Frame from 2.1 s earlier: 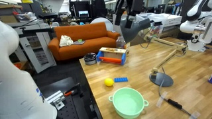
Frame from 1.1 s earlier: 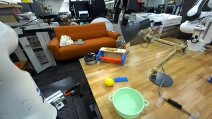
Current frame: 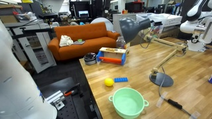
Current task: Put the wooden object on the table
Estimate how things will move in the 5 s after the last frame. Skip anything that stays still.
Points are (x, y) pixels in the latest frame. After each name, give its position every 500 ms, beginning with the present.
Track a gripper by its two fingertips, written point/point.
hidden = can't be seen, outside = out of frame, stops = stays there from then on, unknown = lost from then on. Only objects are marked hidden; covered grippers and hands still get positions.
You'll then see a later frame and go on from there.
gripper: (106, 17)/(104, 17) (106, 17)/(104, 17) (102, 20)/(103, 19) (104, 26)/(106, 25) (104, 26)/(106, 25) (103, 33)/(106, 32) (101, 44)/(104, 43) (103, 44)/(106, 44) (103, 44)/(107, 44) (105, 47)/(110, 47) (105, 48)/(111, 48)

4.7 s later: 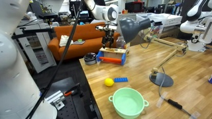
gripper: (105, 48)/(110, 48) (105, 47)/(111, 47) (106, 48)/(112, 48) (108, 49)/(114, 48) (108, 48)/(114, 47) (108, 47)/(114, 46) (108, 49)/(114, 48) (108, 50)/(114, 49) (109, 50)/(113, 49) (109, 49)/(112, 49) (107, 49)/(110, 48)

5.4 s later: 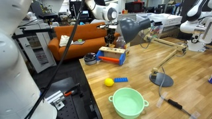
small wooden block with holes: (110, 46) (110, 43) (109, 41) (105, 46) (103, 53) (100, 58) (97, 61) stops
gripper: (108, 47)/(111, 46) (110, 42)/(112, 41) (106, 43)/(109, 42) (102, 47)/(105, 47) (100, 54)/(104, 53) (97, 60)/(101, 60) (94, 62)/(98, 63) stops

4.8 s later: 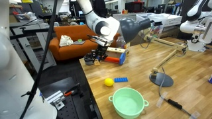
small wooden block with holes: (97, 62) (96, 62) (97, 62) (98, 63) (99, 63) (95, 65) (95, 67) (96, 68) (95, 70) stops
gripper: (94, 62)/(98, 63) (93, 62)/(97, 63) (93, 62)/(97, 63) (95, 62)/(99, 63) (96, 63)/(100, 64) (93, 64)/(96, 67) (93, 66)/(97, 68) (94, 66)/(98, 69) (93, 64)/(102, 68) (91, 59)/(100, 62) (85, 54)/(95, 57)

